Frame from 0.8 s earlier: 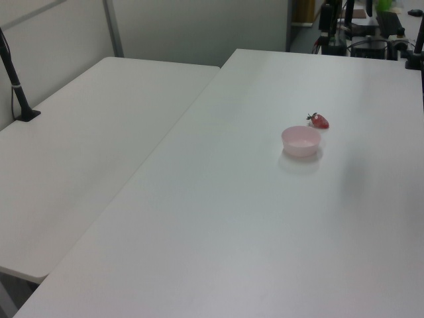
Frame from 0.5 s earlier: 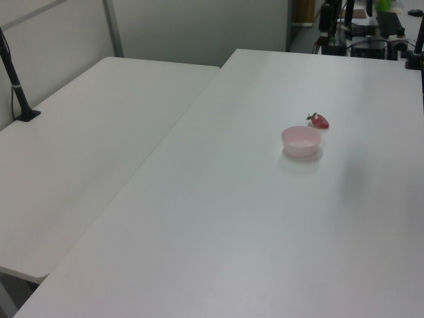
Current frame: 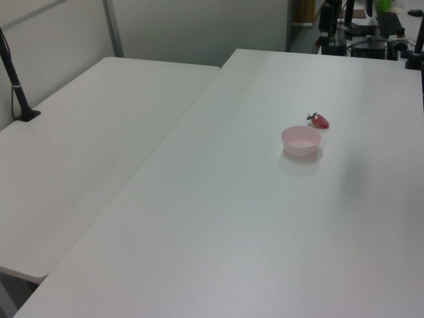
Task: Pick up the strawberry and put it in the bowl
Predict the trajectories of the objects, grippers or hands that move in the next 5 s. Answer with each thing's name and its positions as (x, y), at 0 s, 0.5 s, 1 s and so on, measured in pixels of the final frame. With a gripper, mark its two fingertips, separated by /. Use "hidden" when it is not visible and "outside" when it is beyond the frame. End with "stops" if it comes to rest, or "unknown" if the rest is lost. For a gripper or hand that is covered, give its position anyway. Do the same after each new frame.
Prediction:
gripper: (332, 35)/(325, 46) (332, 34)/(325, 45) (337, 34)/(335, 45) (353, 46)/(348, 56) (346, 71)/(338, 81) (332, 97)/(324, 110) (324, 116)/(314, 129) (321, 123)/(316, 130) (318, 119)/(313, 125) (320, 118)/(315, 127) (321, 124)/(319, 130)

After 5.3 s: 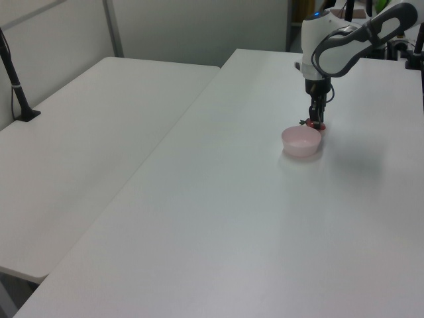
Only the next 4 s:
red strawberry: (315, 125) (313, 108) (304, 117) (305, 137) stops
gripper: (321, 123)/(318, 129) (318, 106)/(315, 112) (309, 116)/(307, 122) (309, 121)/(306, 133) (311, 89)/(302, 102) (315, 69)/(303, 81) (329, 44)/(317, 56) (328, 39)/(317, 51) (328, 36)/(317, 48)

